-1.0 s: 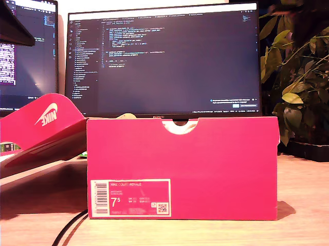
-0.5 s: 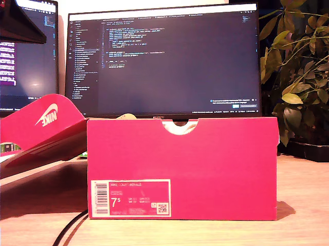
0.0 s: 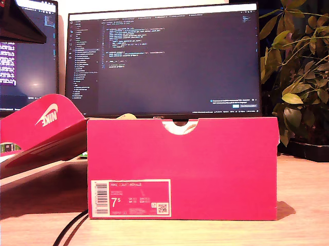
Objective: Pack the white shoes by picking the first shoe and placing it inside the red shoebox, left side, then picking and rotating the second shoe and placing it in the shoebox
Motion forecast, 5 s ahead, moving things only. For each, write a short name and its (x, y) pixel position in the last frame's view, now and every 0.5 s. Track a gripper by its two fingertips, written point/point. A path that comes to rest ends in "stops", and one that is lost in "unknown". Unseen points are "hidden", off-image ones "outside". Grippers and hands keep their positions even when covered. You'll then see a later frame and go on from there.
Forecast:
left gripper: (46, 42)/(46, 38) (47, 46)/(47, 43) (47, 52)/(47, 49) (47, 59)/(47, 55) (48, 58)/(48, 54) (48, 62)/(48, 58) (42, 88)/(42, 84) (29, 117)/(30, 113) (25, 121)/(26, 117) stops

